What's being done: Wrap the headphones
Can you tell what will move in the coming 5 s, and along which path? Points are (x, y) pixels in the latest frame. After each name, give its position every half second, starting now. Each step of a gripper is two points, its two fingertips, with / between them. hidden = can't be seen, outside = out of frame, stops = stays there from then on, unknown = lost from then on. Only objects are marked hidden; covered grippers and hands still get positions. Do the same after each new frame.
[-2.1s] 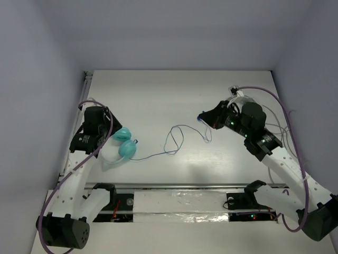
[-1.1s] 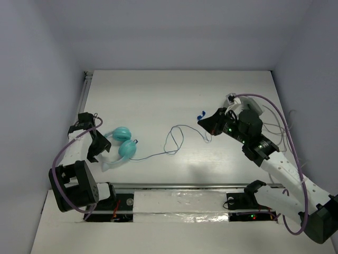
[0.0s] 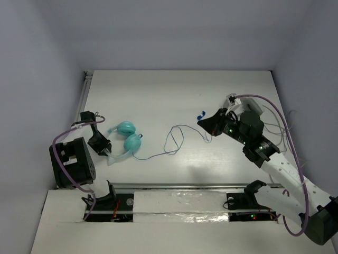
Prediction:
teal cat-ear headphones: (123, 142) (128, 138) (135, 123) (142, 91) (146, 75) (143, 60) (140, 47) (143, 67) (146, 88) (154, 105) (161, 113)
thin blue headphone cable: (175, 139) (175, 139) (177, 136) (181, 130) (183, 121) (180, 118) (176, 117) (177, 125) (178, 134) (177, 143) (178, 145)
robot's left gripper: (107, 155)/(110, 152) (109, 154)/(113, 151) (118, 131)/(120, 131) (126, 101)/(128, 100) (129, 82)/(131, 81) (129, 65)/(131, 64) (125, 52)/(127, 51) (124, 97)/(125, 95) (125, 102)/(126, 101) (139, 113)/(141, 112) (142, 116)/(144, 115)
robot's right gripper: (197, 122)/(197, 122) (199, 120)/(199, 120) (196, 118)/(196, 118) (176, 119)/(183, 113) (167, 121)/(172, 116) (163, 119)/(166, 117) (165, 115)/(165, 115) (181, 115)/(181, 115) (163, 144)/(163, 144) (164, 127)/(164, 127) (168, 125)/(168, 125)

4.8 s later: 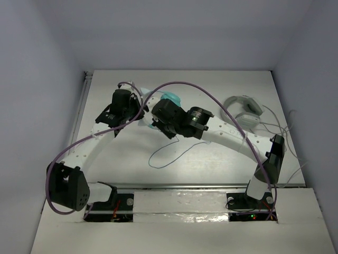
teal cat-ear headphones: (161, 110) (162, 119) (164, 128) (168, 131) (172, 131) (173, 115) (173, 102) (172, 91) (170, 82) (161, 69) (148, 77)
thin blue headphone cable: (177, 145) (178, 144) (179, 143) (181, 140) (184, 135) (183, 132) (181, 125) (180, 118) (178, 111) (174, 111) (169, 120)
robot's left gripper: (142, 113)/(144, 112) (140, 117)/(143, 117) (142, 124)/(144, 125) (152, 129)/(154, 129) (155, 125)/(157, 126) (155, 110)/(157, 111) (156, 98)/(158, 99) (154, 91)/(156, 91) (151, 81)/(153, 81) (140, 74)/(143, 73) (127, 85)/(129, 84)
robot's right gripper: (166, 128)/(166, 128) (175, 122)/(175, 122) (181, 115)/(181, 115) (183, 110)/(183, 110) (193, 107)/(193, 107) (178, 115)/(179, 114) (167, 123)/(173, 120) (158, 132)/(162, 130) (155, 141)/(157, 140) (157, 157)/(157, 157) (156, 167)/(156, 167)

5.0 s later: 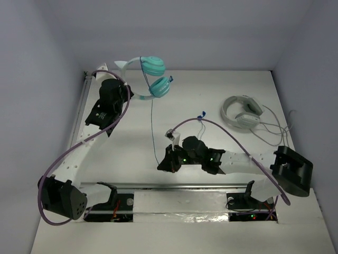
teal cat-ear headphones: (147, 77) (159, 111) (168, 135) (176, 126) (178, 141) (175, 140) (174, 141) (176, 132) (180, 123) (183, 113) (177, 102)
thin blue headphone cable: (169, 120) (176, 126) (183, 136) (185, 131) (186, 141) (185, 140) (184, 138) (186, 133) (188, 129) (187, 121) (183, 111)
robot's left gripper: (126, 87)/(129, 86) (140, 117)/(142, 116) (148, 136)/(150, 136) (157, 125)/(159, 124) (158, 139)/(160, 139) (153, 139)/(155, 139) (151, 139)/(154, 139) (154, 128)/(157, 128) (158, 120)/(161, 120) (160, 110)/(163, 110) (157, 100)/(160, 100)
robot's right gripper: (157, 168)/(157, 168) (169, 146)/(169, 146) (180, 132)/(180, 132) (172, 141)/(172, 141) (176, 132)/(176, 132) (186, 124)/(186, 124) (190, 109)/(190, 109) (189, 110)/(189, 110) (182, 115)/(182, 114) (180, 123)/(182, 122) (180, 127)/(183, 126)

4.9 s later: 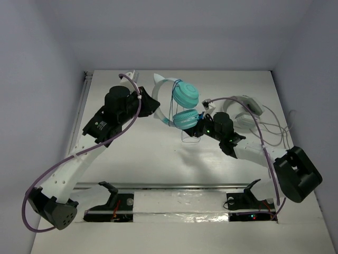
teal cat-ear headphones: (177, 103) (177, 98) (176, 91) (177, 82) (167, 81) (157, 80) (160, 105) (168, 131) (176, 144) (183, 151) (184, 151)
thin blue headphone cable: (183, 112) (182, 108) (179, 101) (180, 97) (170, 99) (161, 100) (161, 116) (169, 133) (178, 144) (183, 148) (184, 149)
robot's left gripper: (157, 103)/(159, 103) (157, 98)/(159, 98) (156, 90)/(158, 90) (156, 81)/(158, 81) (151, 73)/(153, 73) (135, 87)/(137, 86) (134, 110)/(137, 109) (146, 134)/(148, 134) (155, 142)/(158, 142) (162, 145)/(165, 146) (164, 145)/(166, 146)
robot's right gripper: (181, 127)/(184, 126) (179, 129)/(183, 127) (177, 131)/(181, 130) (178, 134)/(183, 133) (173, 142)/(173, 142) (165, 168)/(165, 168) (162, 169)/(162, 169) (175, 144)/(175, 144) (183, 128)/(183, 128) (190, 119)/(190, 119) (198, 114)/(198, 114)

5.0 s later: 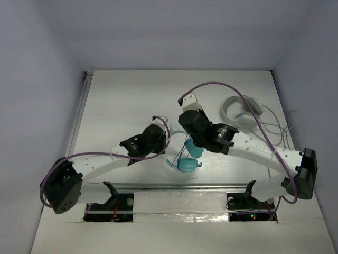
teal cat-ear headphones: (184, 151) (186, 151) (187, 149) (186, 140) (186, 131) (185, 124) (183, 119) (179, 116) (177, 117) (176, 118) (173, 116)
thin blue headphone cable: (184, 149) (185, 147) (186, 143) (185, 136) (185, 129) (183, 123) (181, 121) (178, 120) (175, 121) (173, 121) (171, 118)
robot's left gripper: (164, 145)/(166, 146) (167, 144)/(169, 145) (167, 141)/(169, 142) (168, 126)/(170, 126) (169, 121)/(171, 121) (167, 119)/(169, 119) (165, 117)/(167, 117) (161, 116)/(162, 115) (160, 122)/(162, 121) stops
robot's right gripper: (198, 114)/(198, 114) (198, 116)/(198, 116) (206, 115)/(206, 115) (198, 121)/(198, 121) (191, 123)/(193, 122) (184, 131)/(184, 131) (181, 140)/(181, 140) (182, 143)/(182, 143) (174, 146)/(174, 146) (167, 143)/(167, 143) (168, 136)/(168, 136)

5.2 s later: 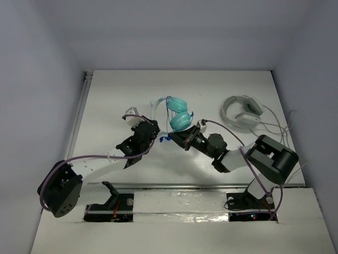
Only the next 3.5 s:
teal cat-ear headphones: (172, 115) (168, 114) (166, 111) (165, 107) (173, 106) (185, 107) (185, 125) (182, 123)
thin blue headphone cable: (170, 116) (169, 115) (168, 112) (166, 108) (175, 108) (187, 110) (185, 126) (182, 123)
robot's left gripper: (154, 122)/(156, 121) (150, 125)/(152, 124) (152, 124)/(154, 123) (153, 124)/(155, 122) (165, 126)/(167, 125) (171, 125)/(173, 123) (169, 138)/(172, 137) (165, 130)/(167, 129)
robot's right gripper: (169, 133)/(169, 133) (167, 133)/(167, 133) (168, 130)/(168, 130) (171, 122)/(171, 122) (181, 114)/(181, 114) (179, 104)/(177, 109) (180, 110)/(181, 115) (190, 108)/(193, 111)

